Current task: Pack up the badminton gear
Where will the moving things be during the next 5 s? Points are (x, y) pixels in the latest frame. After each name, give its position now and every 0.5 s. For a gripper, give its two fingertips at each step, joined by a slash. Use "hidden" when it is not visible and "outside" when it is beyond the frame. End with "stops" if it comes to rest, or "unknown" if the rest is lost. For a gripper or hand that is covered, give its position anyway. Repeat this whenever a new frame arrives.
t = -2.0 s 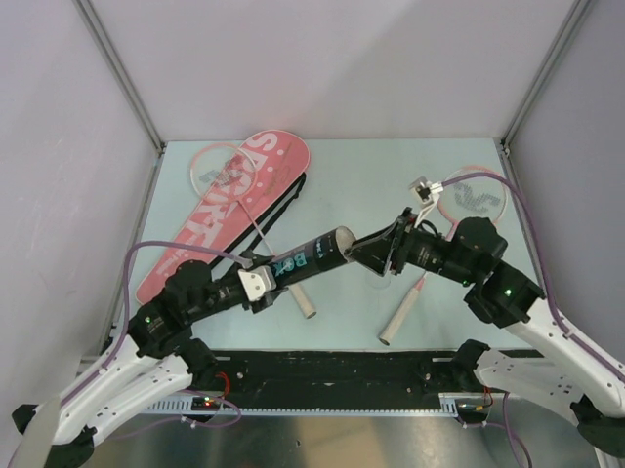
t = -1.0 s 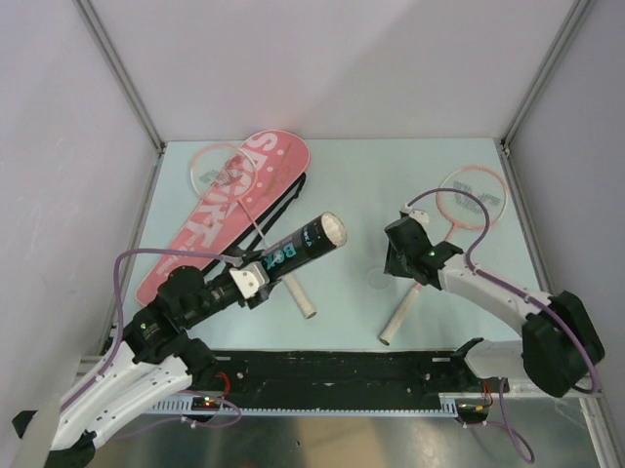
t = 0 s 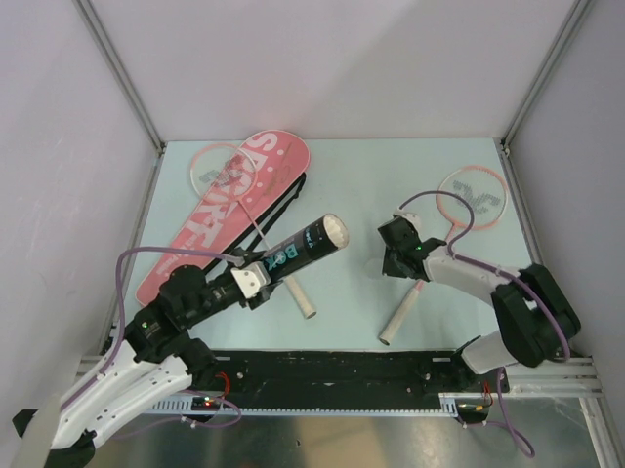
black shuttlecock tube: (283, 257) (288, 262) (293, 271) (296, 276) (298, 278) (292, 282) (285, 285) (277, 289) (296, 235) (349, 197) (356, 205)
clear round tube lid: (376, 268) (383, 235) (362, 250) (356, 267) (354, 270) (348, 264) (340, 255) (333, 247) (328, 173) (337, 270) (348, 276)
robot's left gripper: (269, 255)/(282, 278) (274, 257)/(286, 282) (277, 264)/(286, 289) (277, 267)/(284, 292) (278, 272)/(285, 297) (281, 275)/(287, 300) (277, 281)/(286, 304) (276, 283)/(286, 305) (288, 235)/(305, 254) (342, 193)/(364, 198) (357, 205)/(377, 204)
robot's right gripper: (390, 269)/(390, 269) (393, 235)/(393, 235) (372, 248)/(372, 248) (362, 265)/(362, 265) (359, 265)/(359, 265) (354, 267)/(362, 263) (336, 252)/(343, 251) (335, 245)/(344, 244) (379, 207)/(403, 206) (403, 246)/(436, 247) (411, 250)/(445, 253)

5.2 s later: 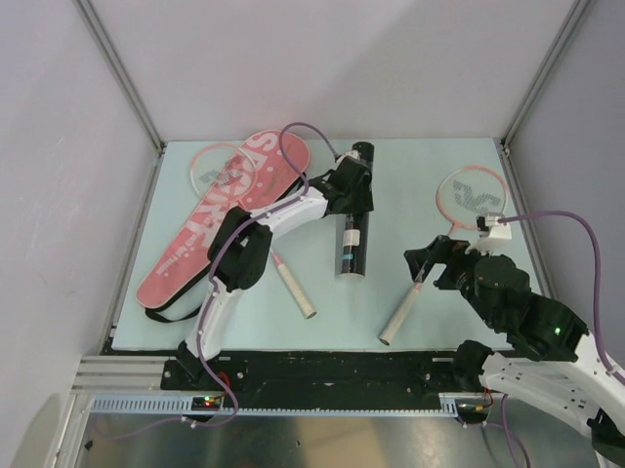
black shuttlecock tube: (357, 210) (369, 217) (381, 217) stops
clear round tube lid: (353, 276) (367, 275) (376, 276) hidden (383, 276) (383, 276) hidden hidden hidden hidden hidden
pink badminton racket: (254, 228) (254, 228) (254, 228) (254, 230) (255, 234) (257, 247) (262, 251) (267, 248) (270, 246) (278, 242) (303, 234)
robot's left gripper: (350, 208)/(370, 205) (331, 197)/(360, 197) (244, 205)/(277, 205) (216, 243)/(243, 232) (237, 251)/(259, 237) (262, 253)/(263, 252) (270, 254)/(270, 254) (278, 248)/(278, 248) (278, 248)/(278, 248) (276, 253)/(286, 245) (253, 241)/(272, 242)
robot's right gripper: (406, 251)/(440, 253) (379, 250)/(413, 250) (325, 270)/(344, 265) (289, 291)/(305, 283) (295, 297)/(301, 293) (300, 315)/(307, 312) (293, 299)/(312, 291) (281, 292)/(291, 289) (279, 288)/(283, 287) (283, 288)/(285, 288) (314, 272)/(316, 271)

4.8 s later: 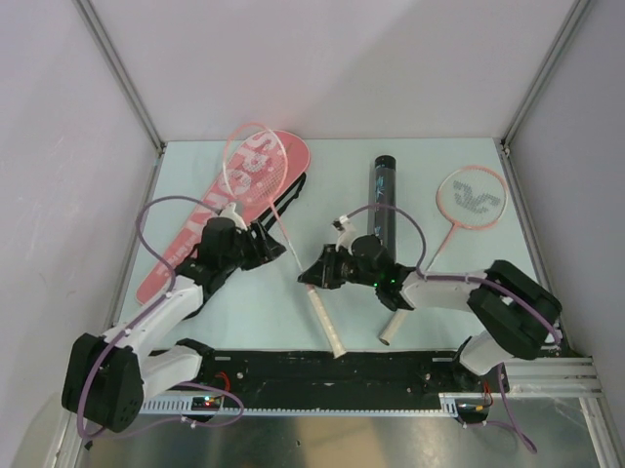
pink badminton racket: (286, 239) (328, 226) (360, 216) (368, 215) (377, 212) (387, 209) (381, 230) (372, 251) (365, 262) (362, 282) (356, 280)
pink racket bag: (227, 216) (227, 216) (227, 216) (227, 216) (227, 216) (228, 217) (243, 223) (255, 230) (262, 235) (266, 237) (269, 238)
robot's left gripper: (267, 254)/(284, 248) (230, 227)/(248, 235) (223, 235)/(232, 242) (224, 234)/(235, 243) (221, 239)/(232, 248) (222, 253)/(223, 254) (232, 240)/(232, 240) (268, 254)/(268, 254) (273, 256)/(273, 256) (278, 260)/(278, 260) (283, 257)/(283, 257)
robot's right gripper: (300, 277)/(302, 277) (334, 269)/(336, 269) (360, 266)/(361, 266) (365, 265)/(367, 265) (373, 262)/(374, 262) (381, 260)/(383, 260) (382, 268)/(384, 268) (375, 290)/(377, 290) (370, 301)/(371, 301) (367, 312)/(369, 313) (359, 308)/(361, 308)

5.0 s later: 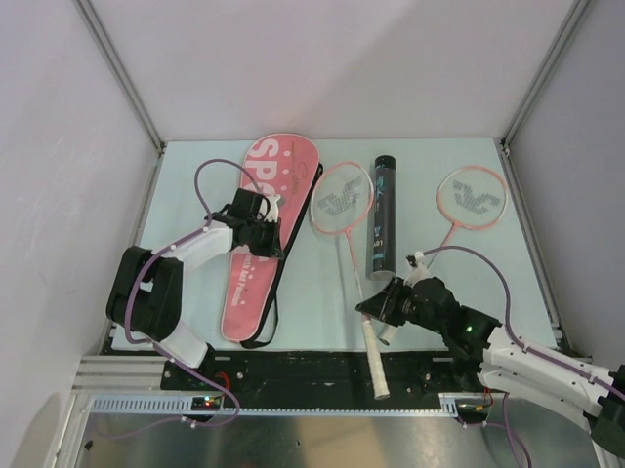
pink badminton racket: (355, 280) (348, 278) (353, 277) (349, 279) (345, 278) (340, 282) (333, 292) (333, 292) (331, 297) (318, 296) (306, 270)
pink racket bag: (270, 238) (270, 238) (271, 238) (271, 238) (270, 238) (269, 238) (263, 239) (262, 239) (263, 239) (268, 239) (281, 248)
robot's left gripper: (283, 256)/(283, 256) (285, 256)/(285, 256) (286, 256)/(286, 256) (287, 256)/(287, 256) (289, 255)/(289, 255) (283, 255)/(290, 256) (279, 257)/(286, 259) (280, 259)/(281, 259) (280, 249)/(280, 249) (285, 248)/(285, 248) (300, 259)/(300, 259)
robot's right gripper: (358, 307)/(360, 308) (351, 305)/(353, 306) (355, 302)/(357, 303) (350, 302)/(351, 303) (347, 302)/(348, 303) (337, 310)/(339, 311) (333, 320)/(334, 320) (333, 320)/(335, 321) (334, 327)/(335, 328) (321, 325)/(322, 326) (309, 300)/(311, 300)

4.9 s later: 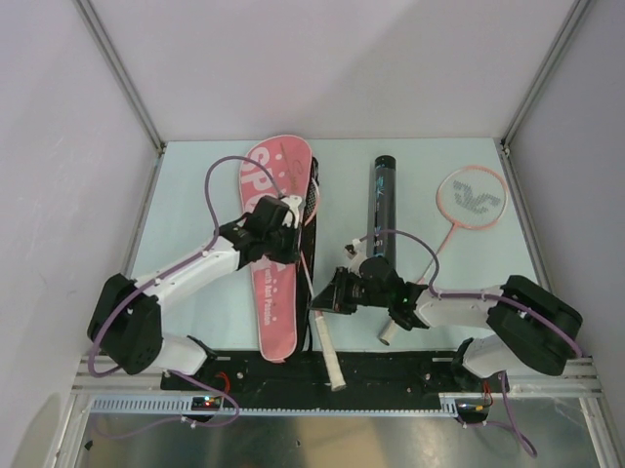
pink badminton racket: (307, 272) (303, 257) hidden hidden hidden hidden hidden hidden hidden hidden hidden
pink badminton racket: (441, 252) (441, 252) (441, 252) (441, 252) (441, 252) (441, 252) (441, 251) (439, 250) (411, 251) (378, 252) (373, 273)
pink racket bag: (279, 248) (288, 252) (304, 246) (302, 244) (297, 243) (294, 243) stops
robot's left gripper: (299, 257)/(299, 257) (301, 263)/(301, 263) (312, 258)/(312, 258) (308, 255)/(308, 255) (303, 254)/(303, 254) (299, 255)/(299, 255) (299, 256)/(299, 256) (299, 256)/(299, 256) (293, 250)/(293, 250) stops
robot's right gripper: (310, 304)/(311, 305) (306, 280)/(308, 281) (298, 269)/(300, 270) (299, 264)/(310, 267) (360, 244)/(374, 251) (434, 251)/(446, 264) (427, 259)/(437, 270) (422, 264)/(423, 264) (437, 250)/(437, 250) (386, 259)/(386, 259) (377, 306)/(377, 306)

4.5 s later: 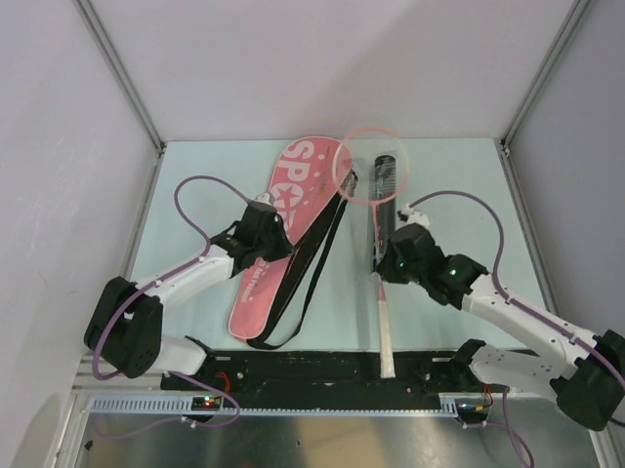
pink badminton racket: (376, 253) (373, 274) (370, 296) (364, 309) (363, 320) (362, 332) (352, 329) (326, 283) (315, 253) (308, 244) (307, 242)
robot's left gripper: (293, 249)/(293, 249) (292, 246)/(292, 246) (291, 244)/(291, 244) (291, 243)/(291, 243) (291, 242)/(291, 242) (292, 241)/(292, 241) (294, 242)/(294, 242) (302, 248)/(302, 248) (308, 250)/(308, 250) (305, 250)/(305, 250) (299, 244)/(299, 244)
robot's right gripper: (380, 267)/(380, 267) (378, 308)/(378, 308) (378, 318)/(378, 318) (366, 322)/(366, 322) (369, 336)/(369, 336) (370, 349)/(370, 349) (359, 340)/(359, 340) (332, 297)/(332, 297) (316, 259)/(316, 259) (307, 249)/(307, 249) (296, 246)/(304, 247)

